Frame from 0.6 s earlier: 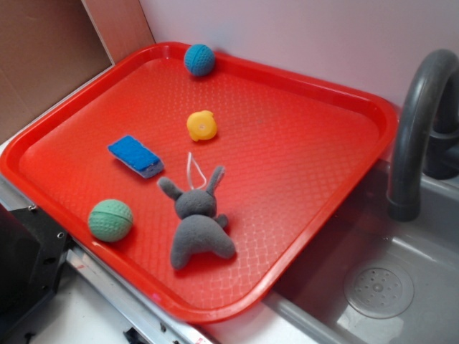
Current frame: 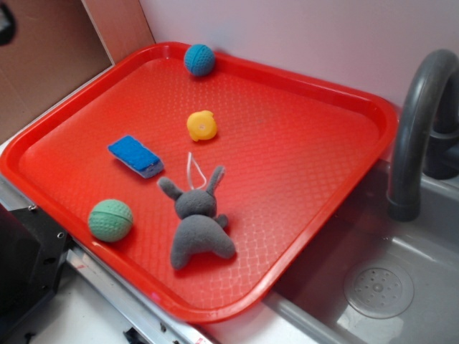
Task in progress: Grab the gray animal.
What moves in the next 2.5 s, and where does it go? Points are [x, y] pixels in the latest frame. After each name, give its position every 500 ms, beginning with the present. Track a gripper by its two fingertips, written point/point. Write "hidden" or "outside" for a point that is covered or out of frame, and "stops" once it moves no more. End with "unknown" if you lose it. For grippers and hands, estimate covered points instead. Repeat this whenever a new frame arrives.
gray plush bunny: [199, 224] [199, 224] [199, 224] [193, 229] [191, 228] [172, 199]
black robot gripper: outside [87, 103]/[142, 106] [159, 167]/[209, 174] [166, 214]/[213, 226] [174, 228]/[209, 238] [159, 199]/[188, 208]

